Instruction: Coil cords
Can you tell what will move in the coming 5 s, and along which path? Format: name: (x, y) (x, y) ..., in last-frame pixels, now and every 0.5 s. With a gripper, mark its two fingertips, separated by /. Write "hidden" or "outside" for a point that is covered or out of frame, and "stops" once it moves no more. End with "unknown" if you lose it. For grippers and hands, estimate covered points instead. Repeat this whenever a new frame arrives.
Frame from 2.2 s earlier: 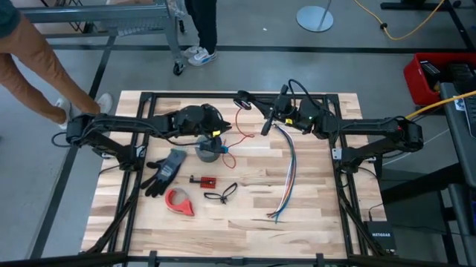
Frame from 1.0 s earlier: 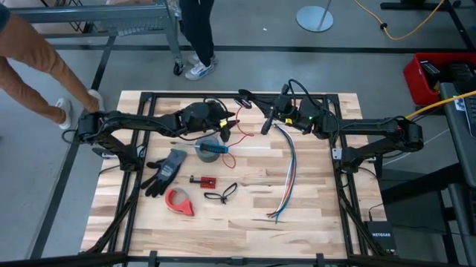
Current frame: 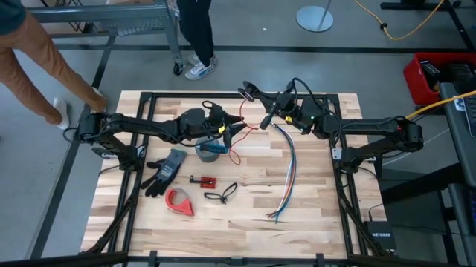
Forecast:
black wire spool: (248, 91) (248, 91) (248, 97) (248, 103) (247, 108) (244, 109) (235, 106) (228, 101) (229, 98) (230, 100) (228, 102)
thin red wire: (241, 133) (241, 133) (238, 132) (235, 132) (235, 131) (235, 131) (235, 133) (232, 133) stops
robot's left gripper: (245, 119)/(247, 124) (246, 120)/(247, 124) (246, 121)/(246, 122) (236, 113)/(236, 113) (235, 110)/(235, 110) (239, 111)/(239, 111) (240, 115)/(240, 115) (241, 119)/(241, 119) (238, 119)/(238, 119) (237, 114)/(237, 114) (237, 114)/(237, 114)
robot's right gripper: (256, 92)/(256, 92) (256, 92)/(256, 92) (256, 92)/(256, 92) (258, 98)/(258, 98) (258, 106)/(258, 106) (254, 109)/(254, 109) (245, 105)/(245, 105) (234, 101)/(234, 101) (239, 98)/(239, 97) (241, 98)/(241, 98) (235, 101)/(235, 101)

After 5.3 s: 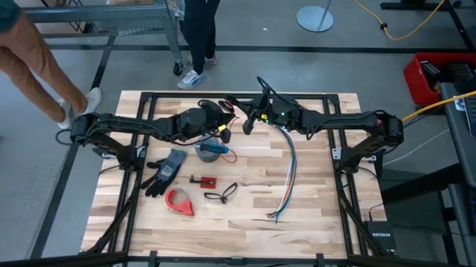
black wire spool: (228, 104) (233, 105) (235, 106) (240, 99) (241, 95) (241, 93) (240, 94) (238, 95) (238, 102) (239, 109) (244, 103)
thin red wire: (231, 134) (231, 135) (237, 134) (242, 130) (240, 128) (240, 126) (238, 125) (237, 126) (232, 125) (225, 119) (222, 113)
robot's left gripper: (235, 115)/(235, 115) (234, 114)/(234, 114) (232, 112)/(235, 118) (235, 115)/(239, 121) (237, 116)/(240, 122) (238, 115)/(241, 121) (239, 116)/(242, 122) (241, 119)/(242, 123) (234, 116)/(234, 116) (224, 107)/(224, 107) (220, 107)/(220, 107)
robot's right gripper: (236, 103)/(236, 103) (241, 106)/(241, 106) (244, 104)/(244, 104) (249, 97)/(249, 97) (248, 95)/(248, 95) (248, 92)/(248, 92) (247, 93)/(247, 93) (246, 93)/(246, 93) (245, 101)/(245, 101) (247, 109)/(247, 109) (254, 101)/(254, 101)

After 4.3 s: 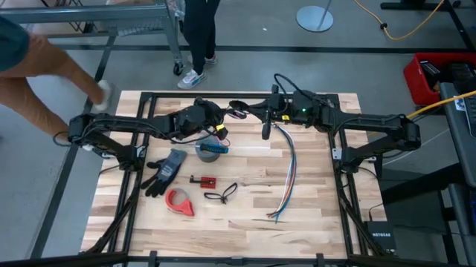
black wire spool: (237, 110) (242, 107) (248, 98) (249, 106) (242, 105) (231, 100) (229, 96) (226, 94) (233, 100) (238, 104) (238, 98)
thin red wire: (227, 122) (222, 113) (223, 113) (222, 111) (225, 115) (227, 121) (232, 123) (231, 123) (228, 125) (230, 126) (243, 121)
robot's left gripper: (228, 110)/(228, 110) (221, 106)/(221, 106) (220, 109)/(220, 109) (219, 104)/(219, 104) (228, 105)/(228, 105) (231, 110)/(231, 110) (239, 116)/(239, 116) (237, 116)/(237, 116) (232, 113)/(232, 113) stops
robot's right gripper: (245, 108)/(245, 108) (251, 105)/(251, 105) (257, 98)/(257, 98) (258, 105)/(258, 105) (251, 105)/(251, 105) (241, 100)/(241, 100) (238, 96)/(238, 96) (234, 94)/(234, 94) (248, 100)/(248, 100) (247, 104)/(247, 104) (246, 99)/(246, 99)

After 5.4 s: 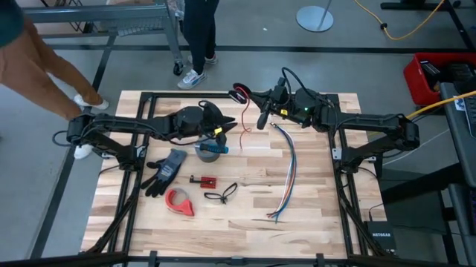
black wire spool: (239, 93) (238, 94) (238, 94) (240, 95) (250, 100) (254, 111) (250, 115) (243, 111) (243, 104) (239, 100) (239, 101)
thin red wire: (245, 118) (245, 117) (245, 115) (246, 114) (245, 115) (243, 116) (239, 118) (238, 128) (238, 133) (235, 130) (237, 127)
robot's left gripper: (235, 119)/(237, 123) (242, 121)/(243, 125) (245, 121)/(246, 124) (245, 123)/(245, 123) (239, 119)/(239, 119) (235, 114)/(235, 114) (234, 112)/(234, 112) (236, 116)/(236, 116) (236, 114)/(236, 114) (235, 118)/(238, 124) (233, 118)/(236, 124)
robot's right gripper: (248, 93)/(248, 93) (246, 94)/(246, 94) (246, 94)/(246, 94) (246, 97)/(246, 97) (259, 99)/(259, 99) (263, 108)/(263, 108) (257, 113)/(257, 113) (249, 109)/(249, 109) (252, 104)/(252, 104) (245, 100)/(245, 100) (248, 100)/(248, 100)

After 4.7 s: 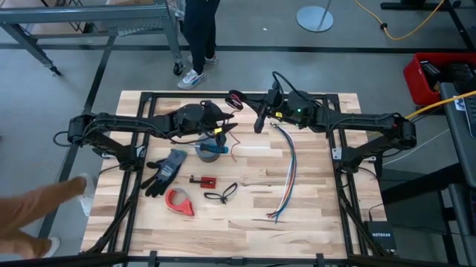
black wire spool: (235, 100) (241, 102) (240, 101) (241, 99) (240, 98) (241, 97) (240, 97) (239, 98) (242, 105) (243, 110) (239, 109)
thin red wire: (234, 128) (239, 127) (239, 126) (246, 120) (242, 121) (244, 118) (242, 118) (241, 116) (234, 114) (229, 111) (230, 109)
robot's left gripper: (234, 116)/(238, 123) (233, 118)/(236, 125) (233, 119)/(236, 125) (235, 119)/(237, 123) (235, 119)/(238, 126) (237, 122)/(239, 130) (239, 119)/(241, 127) (239, 121)/(239, 122) (230, 116)/(230, 116) (221, 107)/(221, 107) (224, 106)/(224, 106)
robot's right gripper: (244, 99)/(244, 99) (250, 100)/(250, 100) (249, 100)/(249, 100) (249, 99)/(249, 99) (248, 98)/(248, 98) (249, 96)/(249, 96) (247, 96)/(247, 96) (246, 97)/(246, 97) (249, 102)/(249, 102) (253, 108)/(253, 108) (247, 109)/(247, 109)

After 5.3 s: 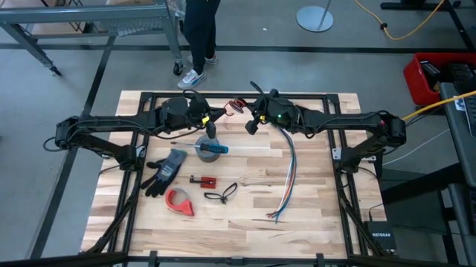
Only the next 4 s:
black wire spool: (237, 105) (233, 104) (228, 103) (225, 102) (228, 102) (231, 103) (236, 96) (242, 93) (247, 98)
thin red wire: (231, 108) (234, 112) (237, 116) (236, 116) (237, 119) (237, 118) (238, 111) (241, 112) (255, 129)
robot's left gripper: (226, 110)/(226, 110) (229, 112)/(229, 112) (237, 118)/(237, 118) (239, 121)/(239, 121) (237, 124)/(237, 124) (236, 119)/(236, 119) (233, 119)/(235, 124) (233, 121)/(235, 126) (234, 125)/(236, 130)
robot's right gripper: (247, 104)/(247, 104) (241, 103)/(241, 103) (237, 103)/(237, 103) (233, 102)/(233, 102) (237, 100)/(237, 99) (240, 101)/(240, 101) (243, 97)/(243, 97) (250, 94)/(250, 94) (256, 99)/(256, 99)

